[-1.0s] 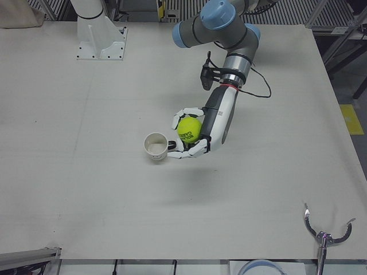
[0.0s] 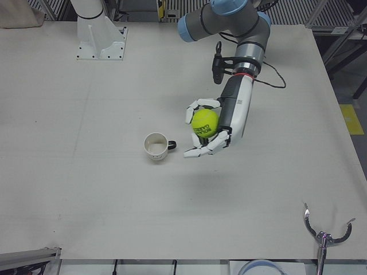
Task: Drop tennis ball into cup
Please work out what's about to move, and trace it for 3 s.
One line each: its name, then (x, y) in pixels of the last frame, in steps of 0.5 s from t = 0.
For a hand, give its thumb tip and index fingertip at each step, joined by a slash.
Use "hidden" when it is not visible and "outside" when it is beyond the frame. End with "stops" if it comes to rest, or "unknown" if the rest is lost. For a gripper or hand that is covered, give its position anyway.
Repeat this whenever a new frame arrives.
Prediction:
yellow tennis ball: (205, 123) (180, 126) (156, 128) (151, 127) (153, 134) (156, 142) (157, 146)
white robot hand: (188, 123)/(184, 155) (165, 124)/(159, 153) (143, 125)/(136, 152) (139, 124)/(131, 152) (133, 117)/(132, 157) (127, 109)/(134, 162) (123, 105)/(135, 164)

